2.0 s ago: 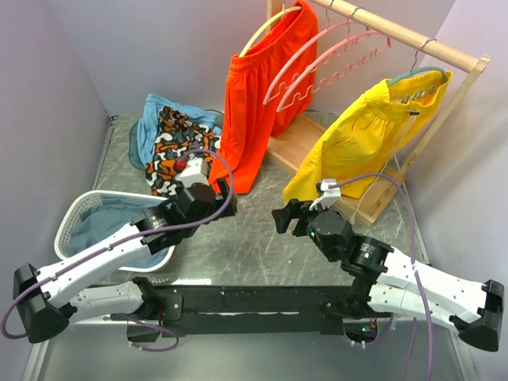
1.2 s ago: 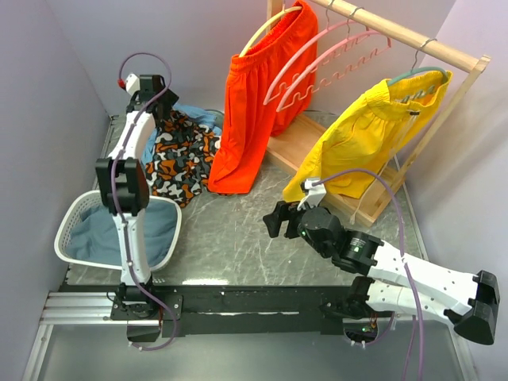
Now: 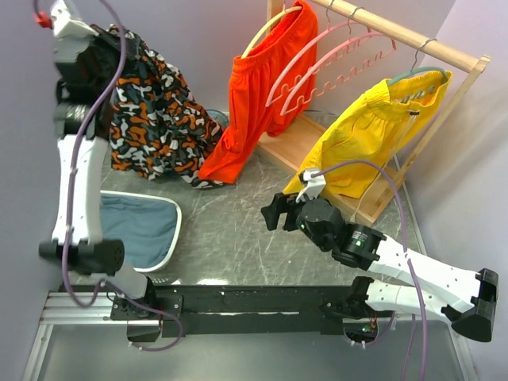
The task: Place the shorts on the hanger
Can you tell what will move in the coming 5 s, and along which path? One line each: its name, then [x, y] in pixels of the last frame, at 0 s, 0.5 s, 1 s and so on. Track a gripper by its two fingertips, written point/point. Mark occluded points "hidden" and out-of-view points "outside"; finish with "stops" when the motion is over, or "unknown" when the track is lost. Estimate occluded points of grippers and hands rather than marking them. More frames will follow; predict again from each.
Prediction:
orange camouflage shorts: [157, 115] [155, 131] [176, 152] [179, 154] [223, 169] [264, 205] [264, 218] [265, 221] stops
pink hanger: [337, 65] [335, 64] [337, 65] [337, 65] [336, 65] [337, 65] [337, 64] [335, 64] [335, 63] [336, 58] [344, 57]
robot's left gripper: [135, 41]/[135, 41] [146, 66]/[146, 66] [165, 87]/[165, 87] [162, 92]/[162, 92] [192, 85]/[192, 85] [215, 169]/[219, 167] [245, 106]/[262, 108] [284, 94]/[296, 98] [295, 89]/[305, 94] [305, 92]/[306, 92] [310, 93]/[311, 94]
robot's right gripper: [263, 208]/[288, 204] [214, 175]/[242, 169] [180, 168]/[212, 163] [223, 161]/[223, 161] [297, 123]/[297, 123] [282, 196]/[282, 196] [286, 217]/[286, 217] [285, 219]/[285, 219] stops

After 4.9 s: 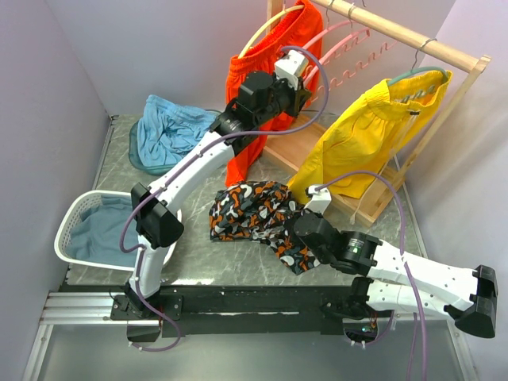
orange camouflage shorts: [265, 221] [265, 221] [265, 221] [265, 221] [267, 221] [271, 221] [281, 223] [290, 217] [288, 214] [282, 206] [265, 206]
pink hanger: [344, 58] [342, 56] [338, 61] [324, 72] [278, 102] [229, 162] [230, 197] [233, 203] [216, 196] [198, 193] [180, 193]
robot's left gripper: [310, 93]/[311, 94] [308, 90]/[310, 91] [301, 95]/[302, 97] [283, 113]/[285, 114] [229, 147]/[231, 148] [181, 204]/[182, 206] [177, 232]/[179, 233] [180, 237]/[181, 239] [165, 234]/[166, 235] [158, 234]/[159, 235] [144, 235]/[145, 236]
robot's right gripper: [287, 221]/[287, 221] [288, 221]/[288, 221] [288, 221]/[288, 221] [290, 219]/[290, 219] [292, 216]/[292, 216] [302, 211]/[302, 211] [322, 209]/[322, 209] [313, 179]/[313, 179] [294, 173]/[294, 173] [261, 151]/[261, 151] [249, 156]/[249, 156]

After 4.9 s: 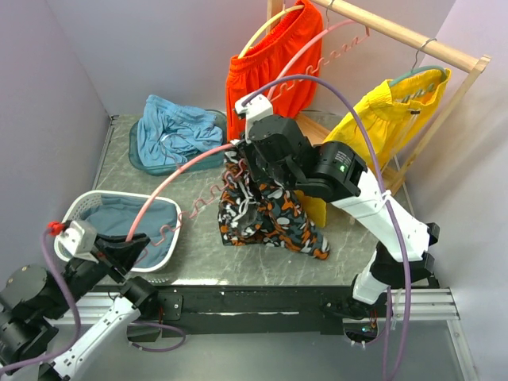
orange camouflage shorts: [268, 206] [250, 200] [238, 189] [228, 173] [226, 168] [226, 168] [226, 167] [221, 162] [214, 170] [221, 184] [240, 190]
pink hanger: [183, 193] [167, 190] [159, 184] [153, 180] [151, 175] [153, 171] [154, 169] [145, 162] [147, 156] [175, 167] [217, 184]
light blue shorts: [176, 131] [176, 131] [176, 131] [176, 131] [176, 131] [176, 131] [176, 131] [176, 131] [176, 131] [177, 132] [192, 140]
teal plastic tray: [179, 143] [179, 143] [179, 143] [179, 143] [179, 143] [179, 143] [179, 143] [179, 143] [179, 143] [181, 143] [198, 147]
robot's left gripper: [147, 235]/[148, 236] [144, 236]/[145, 238] [144, 229]/[145, 230] [135, 226]/[136, 226] [135, 221]/[136, 221] [137, 217]/[138, 217] [138, 215]/[139, 215] [134, 211]/[135, 212] [132, 181]/[133, 180] [165, 181]/[166, 180] [219, 204]/[220, 203]
robot's right gripper: [248, 157]/[248, 157] [213, 161]/[213, 161] [212, 179]/[232, 164] [199, 228]/[213, 219] [196, 218]/[210, 214] [204, 196]/[219, 197] [203, 209]/[218, 213] [204, 202]/[204, 202] [189, 222]/[189, 222] [206, 230]/[206, 230] [231, 240]/[231, 240]

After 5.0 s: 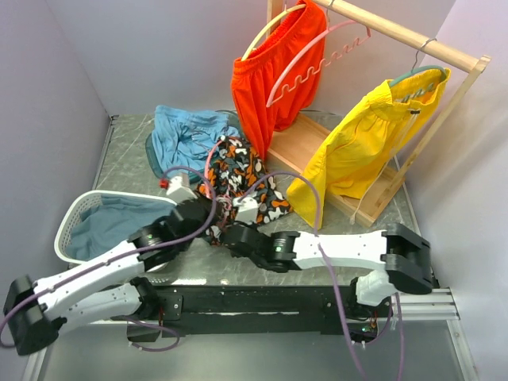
orange camouflage shorts: [240, 190] [244, 200] [244, 203] [241, 205] [241, 207] [241, 208] [241, 209] [242, 209] [244, 211] [247, 212] [248, 213]
pink hanger: [217, 184] [223, 200] [224, 206] [224, 209] [224, 211] [224, 216] [224, 217] [224, 218] [226, 218] [230, 218] [234, 218]
robot's left gripper: [219, 204]/[220, 203] [225, 223]/[234, 220] [215, 219]/[231, 215] [208, 207]/[217, 204] [209, 205]/[218, 201] [206, 204]/[212, 200] [209, 221]/[214, 218] [214, 221]/[219, 219] [212, 206]/[214, 205] [219, 205]/[223, 203] [234, 206]/[238, 205]
robot's right gripper: [231, 240]/[231, 240] [239, 251]/[239, 251] [244, 259]/[244, 259] [246, 260]/[246, 260] [245, 261]/[245, 261] stops

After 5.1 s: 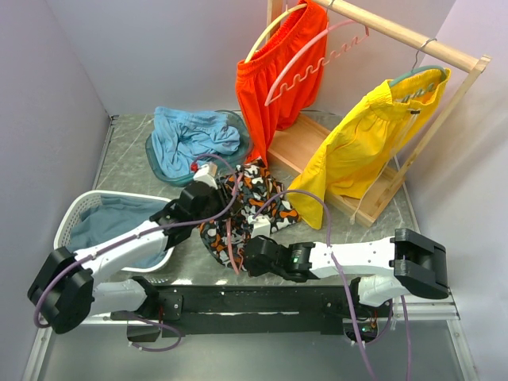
orange camouflage shorts: [248, 213] [245, 209] [226, 186] [222, 187] [214, 186] [207, 185] [204, 193] [202, 219] [202, 227] [211, 215] [213, 214]
pink hanger: [235, 217] [225, 211] [199, 199] [192, 198] [184, 191] [186, 189] [189, 185] [187, 198] [187, 202] [193, 196] [195, 190]
robot's left gripper: [236, 206]/[241, 205] [223, 199]/[224, 199] [194, 186]/[195, 185] [183, 176]/[184, 175] [180, 169]/[180, 168] [184, 169]/[185, 168] [196, 171]/[198, 170] [200, 186]/[201, 186] [202, 195]/[203, 195] [207, 195]/[209, 195] [203, 192]/[205, 193]
robot's right gripper: [244, 264]/[244, 264] [246, 263]/[246, 263] [237, 245]/[237, 245] [229, 252]/[229, 252] [218, 252]/[218, 252] [214, 249]/[214, 249] [209, 229]/[210, 228] [225, 211]/[246, 198] [237, 193]/[242, 190] [273, 134]/[274, 134] [259, 169]/[279, 162]

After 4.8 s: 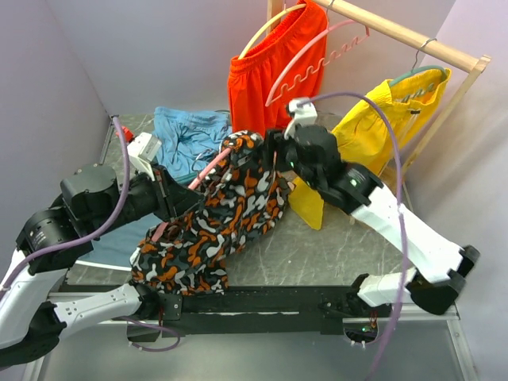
orange camouflage shorts: [211, 216] [215, 212] [218, 207] [222, 205] [226, 205] [228, 206] [230, 209] [235, 215] [242, 206] [248, 174] [258, 144]
pink hanger: [192, 195] [197, 184] [203, 172] [211, 166] [223, 168] [231, 171] [232, 177] [244, 182] [257, 161] [260, 116] [272, 80]
robot's left gripper: [203, 195]/[204, 196] [208, 179]/[209, 180] [210, 165]/[211, 165] [219, 159]/[221, 159] [233, 162]/[234, 162] [244, 163]/[246, 163] [233, 163]/[253, 162] [189, 158]/[209, 155] [187, 158]/[208, 154] [193, 157]/[216, 155] [194, 152]/[217, 150]
robot's right gripper: [258, 151]/[279, 147] [237, 170]/[258, 161] [212, 237]/[227, 218] [189, 244]/[208, 226] [188, 227]/[207, 213] [203, 222]/[203, 222] [203, 229]/[205, 227] [216, 244]/[217, 243] [221, 205]/[223, 204] [215, 167]/[217, 167] [232, 112]/[234, 112]

